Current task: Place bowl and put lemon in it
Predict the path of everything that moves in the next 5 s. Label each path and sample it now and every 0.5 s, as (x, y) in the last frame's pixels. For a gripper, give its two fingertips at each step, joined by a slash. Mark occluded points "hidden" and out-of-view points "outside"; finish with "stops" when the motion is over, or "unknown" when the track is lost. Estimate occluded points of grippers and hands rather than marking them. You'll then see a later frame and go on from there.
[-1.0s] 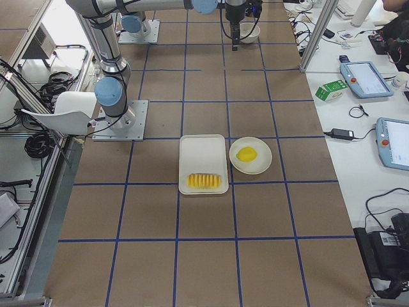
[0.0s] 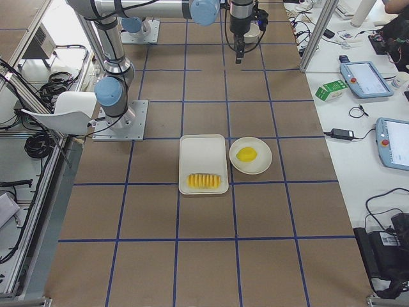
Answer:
yellow lemon: (247, 154) (247, 154) (247, 154) (247, 154) (248, 144) (249, 134) (248, 118) (242, 83) (236, 61) (232, 54) (230, 50)
white bowl: (248, 33) (248, 33) (248, 33) (248, 33) (248, 33) (248, 33) (248, 33) hidden hidden hidden (230, 61)
robot's left gripper: outside outside outside outside (243, 6)/(244, 13) (248, 20)/(249, 27) (246, 29)/(246, 32) (247, 29)/(247, 29) (240, 42)/(240, 42) (229, 54)/(229, 54) (230, 54)/(230, 54)
robot's right gripper: (237, 50)/(239, 63) (239, 90)/(244, 106) (243, 135)/(248, 152) (244, 148)/(249, 164) (244, 150)/(248, 163) (247, 145)/(250, 155) (247, 115)/(250, 126) (240, 79)/(241, 89) (235, 59)/(235, 68) (232, 54)/(232, 62) (230, 49)/(229, 57)

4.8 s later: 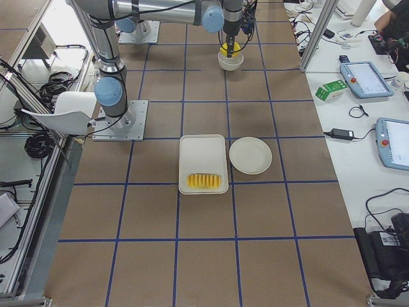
yellow lemon: (230, 49) (231, 50) (231, 52) (232, 54) (230, 58) stops
robot's left gripper: (228, 56)/(228, 56) (233, 42)/(235, 45) (233, 3)/(233, 10) outside outside outside stops
robot's right gripper: (229, 49)/(229, 57) (231, 50)/(231, 58) (230, 52)/(230, 59) (232, 54)/(232, 61) (229, 59)/(230, 65) (230, 48)/(231, 58) (223, 39)/(222, 50) (216, 35)/(216, 48) stops

